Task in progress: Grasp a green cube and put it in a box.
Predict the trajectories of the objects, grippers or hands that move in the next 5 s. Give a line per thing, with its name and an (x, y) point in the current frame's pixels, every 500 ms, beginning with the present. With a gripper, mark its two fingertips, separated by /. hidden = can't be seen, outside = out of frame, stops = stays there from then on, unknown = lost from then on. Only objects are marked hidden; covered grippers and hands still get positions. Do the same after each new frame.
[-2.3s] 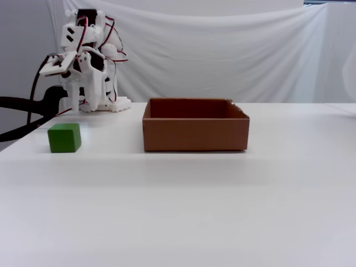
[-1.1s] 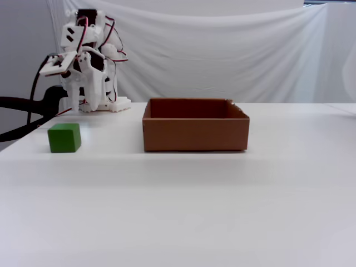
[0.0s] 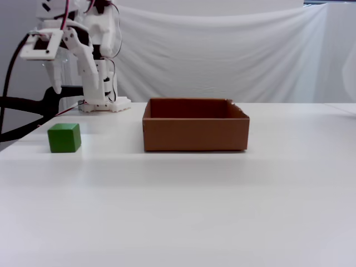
green cube: (65, 138) (65, 138) (65, 138) (65, 138) (65, 138) (65, 138) (67, 136) (70, 123) (107, 94) (168, 87) (192, 107)
white robot gripper: (58, 93)/(97, 88) (33, 97)/(82, 94) (33, 117)/(85, 115) (38, 125)/(84, 124) (43, 133)/(84, 133) (47, 138)/(84, 139) (52, 138)/(84, 139) (56, 125)/(87, 127) (94, 97)/(124, 97) (155, 90)/(183, 88) (179, 110)/(205, 109)

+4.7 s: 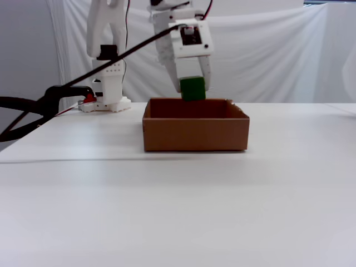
green cube: (192, 89) (191, 115) (192, 123) stops
white robot gripper: (179, 92)/(207, 90) (178, 117)/(205, 117) (177, 121)/(208, 120) (170, 109)/(204, 107) (153, 64)/(188, 59) (102, 37)/(138, 32) (69, 54)/(103, 51) (78, 103)/(104, 104) (79, 110)/(103, 111) (79, 112)/(102, 113) (80, 112)/(100, 112)

